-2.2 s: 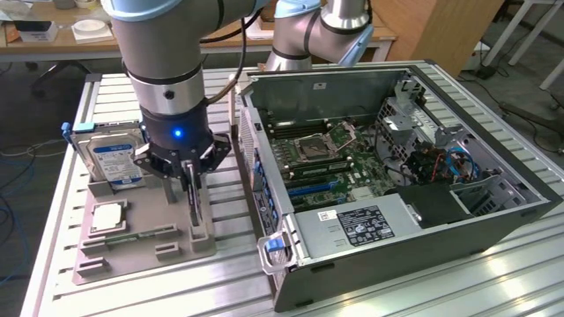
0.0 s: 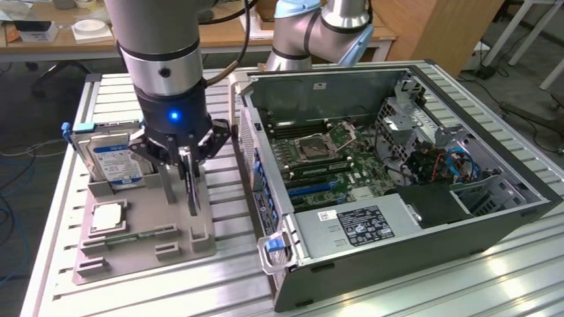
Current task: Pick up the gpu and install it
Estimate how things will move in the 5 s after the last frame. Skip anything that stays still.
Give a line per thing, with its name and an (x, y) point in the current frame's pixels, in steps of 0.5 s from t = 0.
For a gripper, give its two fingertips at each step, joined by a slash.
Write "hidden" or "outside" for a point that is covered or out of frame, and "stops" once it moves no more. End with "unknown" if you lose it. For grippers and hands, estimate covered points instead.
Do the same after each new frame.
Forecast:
black graphics card: (189, 181) (189, 178) (188, 175) (188, 172) (187, 169) (186, 165) (186, 161) (185, 157) (185, 152) (184, 148) (184, 144)
gripper: (195, 175)/(185, 177) (195, 172)/(184, 174) (195, 169)/(184, 171) (194, 167)/(183, 168) (194, 164)/(183, 166) (193, 161)/(182, 162) (193, 157)/(181, 159) (192, 153)/(180, 155) (191, 149)/(180, 151) (190, 145)/(179, 147) (190, 140)/(178, 142)

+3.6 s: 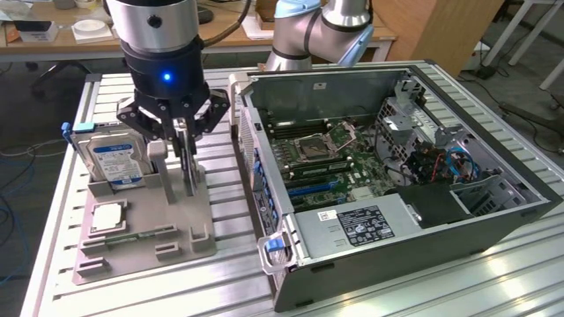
black graphics card: (185, 156) (185, 151) (184, 147) (184, 143) (183, 138) (182, 133) (181, 128) (180, 123) (178, 117) (177, 112) (176, 106)
gripper: (192, 152)/(180, 154) (191, 148)/(179, 150) (190, 144)/(179, 146) (190, 140)/(178, 141) (189, 135)/(177, 137) (188, 131)/(176, 133) (187, 127)/(175, 128) (187, 122)/(174, 124) (186, 117)/(173, 118) (185, 111)/(172, 113) (184, 106)/(171, 107)

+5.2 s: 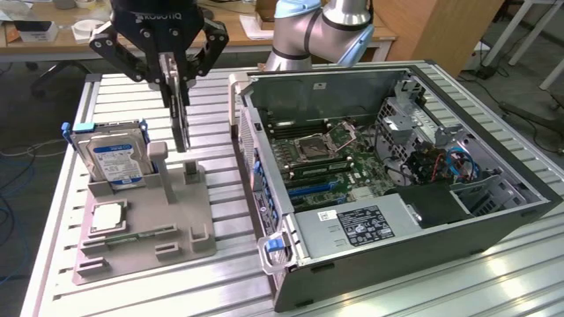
black graphics card: (175, 104) (175, 102) (175, 100) (174, 99) (174, 97) (174, 96) (176, 97) (181, 96) (188, 96) (195, 95) (203, 94)
gripper: (184, 104)/(170, 106) (183, 98)/(169, 100) (182, 95)/(169, 96) (182, 95)/(169, 97) (183, 98)/(169, 99) (183, 100)/(169, 101) (184, 100)/(170, 102) (188, 100)/(174, 101) (196, 99)/(182, 101) (204, 98)/(190, 100) (210, 98)/(196, 99)

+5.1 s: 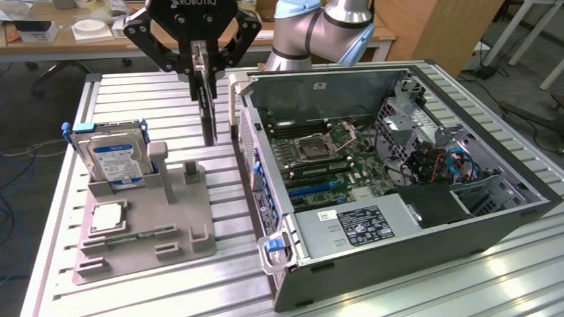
black graphics card: (204, 94) (209, 94) (215, 93) (221, 92) (227, 92) (232, 92) (238, 92) (243, 91) (248, 91) (252, 91) (257, 90)
gripper: (211, 98)/(197, 99) (215, 98)/(202, 99) (220, 97)/(207, 98) (224, 97)/(211, 98) (230, 96)/(217, 98) (235, 96)/(222, 97) (240, 95)/(228, 97) (245, 95)/(233, 96) (250, 95)/(238, 96) (255, 94)/(242, 95) (259, 94)/(247, 95)

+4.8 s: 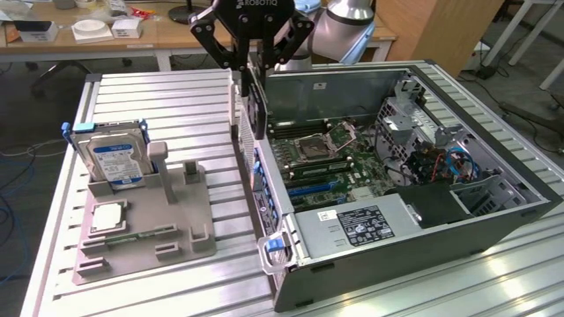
black graphics card: (255, 91) (260, 90) (264, 90) (268, 90) (273, 89) (277, 89) (281, 89) (285, 88) (289, 88) (294, 88) (297, 88)
gripper: (257, 94)/(245, 95) (261, 94)/(249, 95) (265, 93)/(253, 94) (270, 93)/(258, 94) (273, 93)/(261, 94) (277, 92)/(265, 93) (282, 92)/(270, 93) (285, 92)/(274, 93) (289, 91)/(278, 92) (293, 91)/(282, 92) (297, 90)/(286, 92)

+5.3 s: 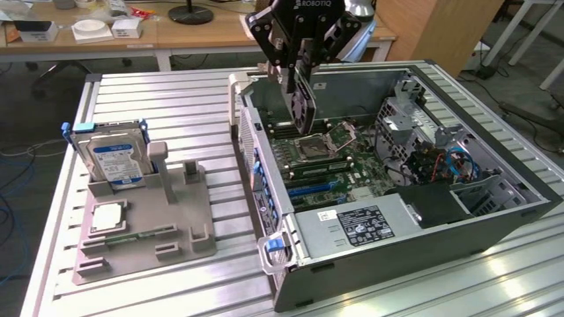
black graphics card: (299, 87) (303, 87) (306, 87) (310, 87) (315, 87) (320, 86) (323, 86) (329, 86) (334, 86) (339, 86) (343, 85)
gripper: (300, 90)/(288, 91) (304, 90)/(292, 91) (307, 90)/(296, 91) (311, 89)/(300, 90) (316, 89)/(306, 90) (320, 89)/(310, 90) (324, 88)/(314, 89) (329, 88)/(318, 89) (334, 87)/(323, 89) (339, 87)/(329, 88) (346, 86)/(335, 87)

